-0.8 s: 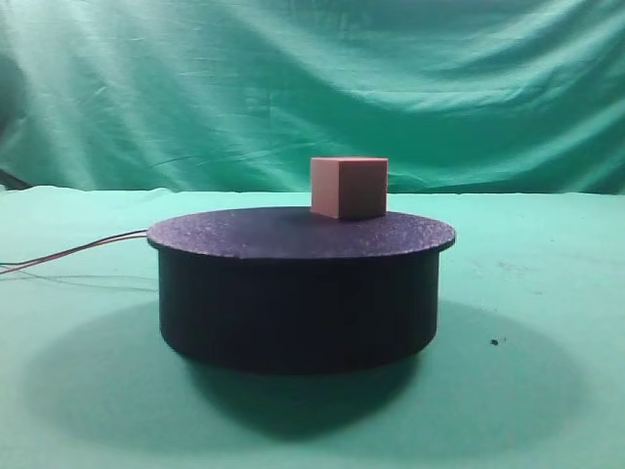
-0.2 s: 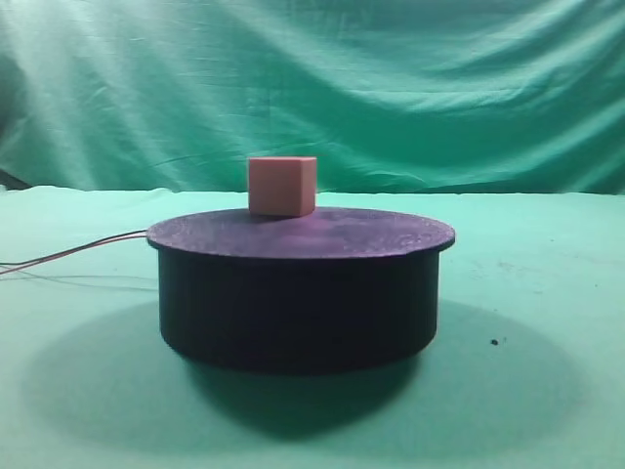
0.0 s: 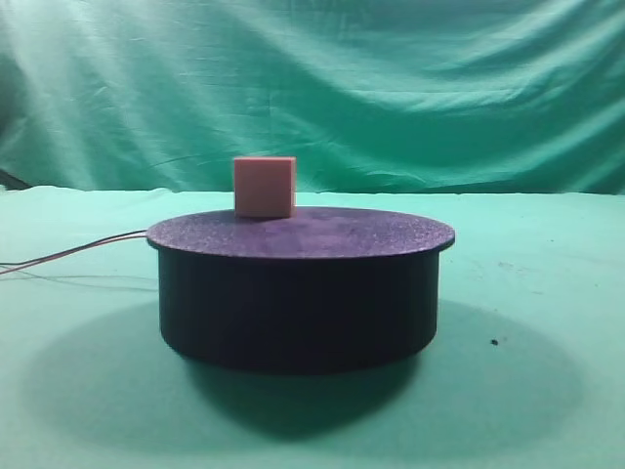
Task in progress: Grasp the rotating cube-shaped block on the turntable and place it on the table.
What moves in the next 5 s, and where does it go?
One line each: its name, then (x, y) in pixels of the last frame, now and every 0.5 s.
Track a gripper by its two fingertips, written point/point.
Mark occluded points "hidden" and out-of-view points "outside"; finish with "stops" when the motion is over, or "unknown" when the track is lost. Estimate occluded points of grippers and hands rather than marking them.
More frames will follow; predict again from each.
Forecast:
pink cube block: (265, 187) (237, 192) (209, 197) (239, 202) (306, 205) (371, 202) (390, 190) (528, 127) (585, 163) (583, 246) (582, 282)
black robot gripper: outside outside outside outside outside (365, 86)/(461, 99) (351, 179)/(441, 175) (498, 138)/(561, 132) (562, 84)/(615, 83) (570, 41)/(611, 47) outside

